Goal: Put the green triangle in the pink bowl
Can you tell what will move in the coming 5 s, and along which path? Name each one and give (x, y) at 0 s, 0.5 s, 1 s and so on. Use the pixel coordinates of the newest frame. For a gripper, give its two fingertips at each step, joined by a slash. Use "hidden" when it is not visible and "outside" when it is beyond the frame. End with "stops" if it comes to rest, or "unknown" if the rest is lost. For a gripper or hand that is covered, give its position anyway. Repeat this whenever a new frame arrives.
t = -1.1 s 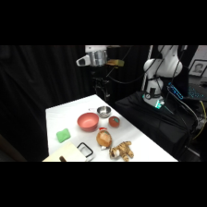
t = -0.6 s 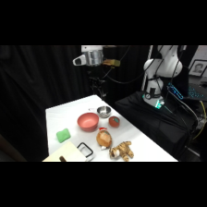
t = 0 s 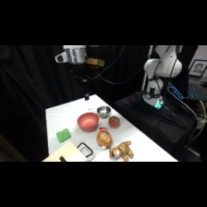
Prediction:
green sponge: (63, 135) (63, 135) (63, 135) (63, 135) (63, 135) (63, 135) (63, 135) (63, 135) (63, 135) (63, 134) (60, 132)
gripper: (82, 94)/(87, 99) (69, 95)/(73, 101) (60, 102)/(63, 109) (57, 110)/(59, 118) (59, 118)/(61, 125) (60, 122)/(63, 130) (61, 126)/(63, 134) (62, 130)/(65, 138) (62, 131)/(64, 136) (63, 133)/(64, 134) (60, 131)/(61, 132)

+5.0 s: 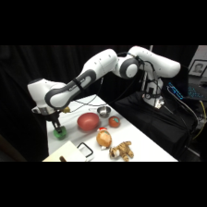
green sponge: (60, 132) (57, 123) (62, 114) (73, 108) (84, 110) (90, 113) (89, 115) (89, 118) (89, 122) stops
gripper: (60, 131)/(61, 132) (56, 122)/(57, 123) (61, 113)/(62, 114) (73, 107)/(74, 108) (86, 109)/(87, 110) (90, 112)/(90, 113) (89, 114)/(89, 115) (89, 116)/(90, 118) (87, 114)/(89, 119) (86, 110)/(88, 117) (87, 103)/(90, 108)

